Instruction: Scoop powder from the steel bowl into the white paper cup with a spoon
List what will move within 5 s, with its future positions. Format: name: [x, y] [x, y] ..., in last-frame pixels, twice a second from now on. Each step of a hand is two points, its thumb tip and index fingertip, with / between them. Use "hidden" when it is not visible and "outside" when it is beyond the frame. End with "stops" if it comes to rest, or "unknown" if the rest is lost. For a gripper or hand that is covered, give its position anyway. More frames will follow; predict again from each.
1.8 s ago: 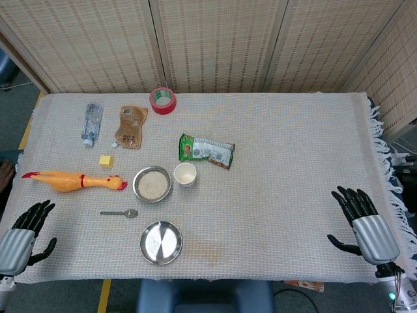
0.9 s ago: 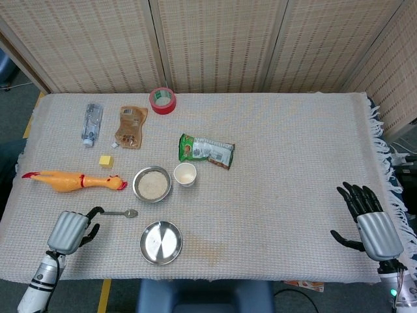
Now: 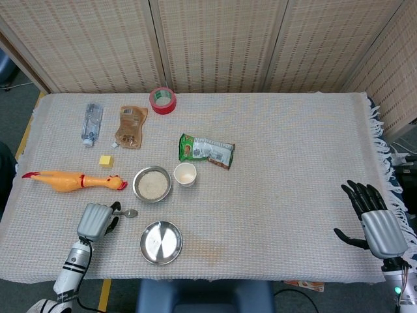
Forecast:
small metal spoon: [121, 213] [121, 213] [121, 214] [121, 214] [119, 215] [117, 214] [118, 208] [125, 189] [138, 183] [142, 181] [144, 182]
left robot hand: [118, 218]/[119, 210] [116, 217]/[117, 211] [115, 217]/[116, 212] [115, 217]/[115, 212] [113, 216]/[114, 212] [111, 215]/[111, 210] [111, 208]/[112, 203] [121, 189]/[122, 184] [132, 183]/[132, 178] [136, 182]/[135, 175] [138, 183]/[136, 176]

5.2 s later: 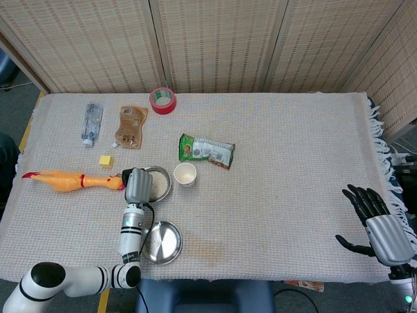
small metal spoon: [145, 182] [147, 183] [149, 183] [148, 183] [143, 183] [142, 180] [152, 176] [167, 172] [174, 168] [177, 166] [177, 167]
left robot hand: [139, 183]/[137, 177] [143, 184]/[144, 177] [147, 185]/[152, 179] [143, 184]/[149, 176] [136, 183]/[139, 177] [133, 182]/[136, 176] [143, 178]/[145, 172] [157, 173]/[159, 167] [165, 169]/[168, 162] [171, 166]/[175, 157] [172, 166]/[177, 158]

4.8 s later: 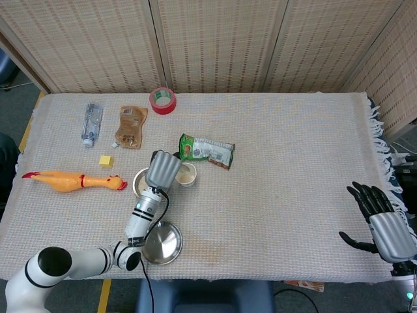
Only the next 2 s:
small metal spoon: [179, 167] [175, 168] [166, 170] [141, 197] [121, 219]
left robot hand: [173, 166]/[177, 157] [171, 167]/[177, 160] [162, 170]/[167, 162] [135, 198]/[138, 192] [114, 220]/[115, 215]
right robot hand: [339, 233]/[347, 187] [339, 234]/[347, 188] [339, 235]/[347, 189] [337, 238]/[344, 192] [335, 241]/[341, 194]

